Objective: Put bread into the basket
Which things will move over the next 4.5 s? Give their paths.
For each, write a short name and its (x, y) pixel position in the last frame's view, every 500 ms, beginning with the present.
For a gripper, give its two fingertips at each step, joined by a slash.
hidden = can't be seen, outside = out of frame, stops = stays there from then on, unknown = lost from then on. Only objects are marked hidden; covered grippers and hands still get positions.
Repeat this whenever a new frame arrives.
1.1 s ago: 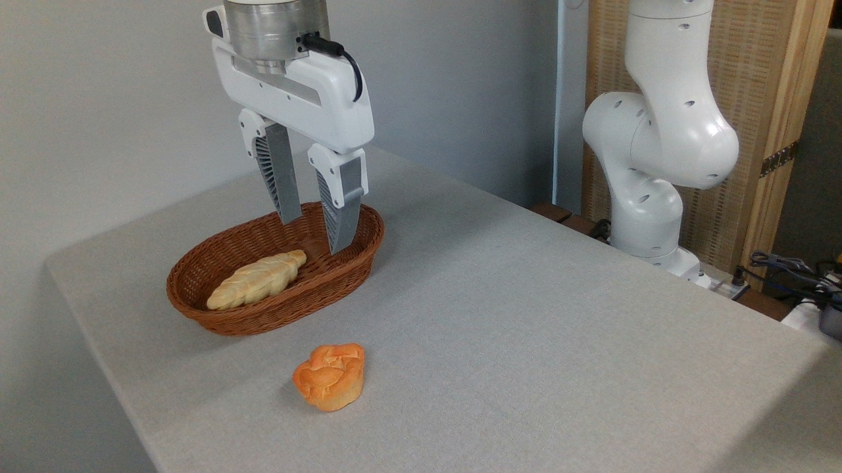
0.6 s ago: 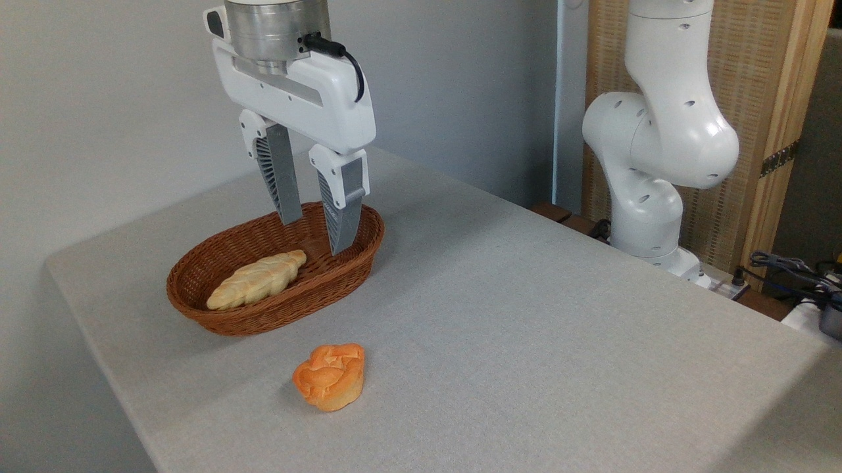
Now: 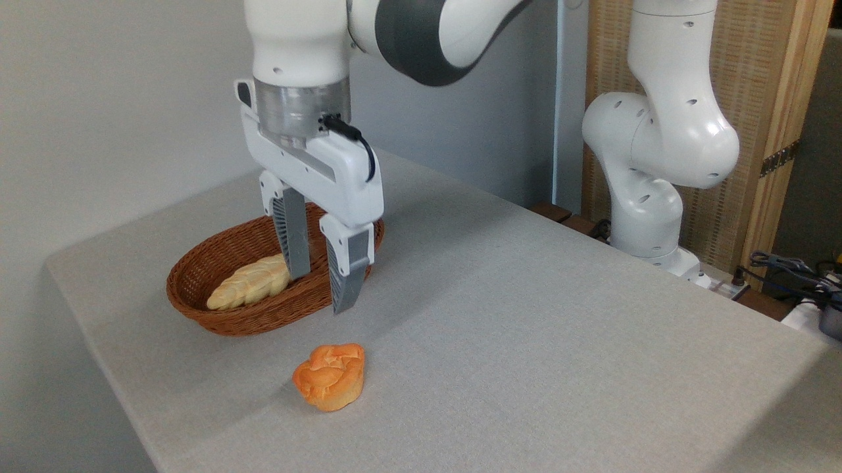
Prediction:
orange bread roll: (330, 376) (330, 376) (330, 376) (331, 377) (335, 338) (333, 260) (324, 234) (326, 245) (328, 256) (329, 263)
robot gripper: (299, 277)/(343, 311) (305, 311)/(346, 345) (311, 344)/(349, 379) (318, 363)/(343, 386) (322, 324)/(344, 345) (321, 248)/(339, 266) (308, 220)/(326, 238) (296, 216)/(324, 241) (284, 213)/(322, 245) (276, 212)/(321, 247)

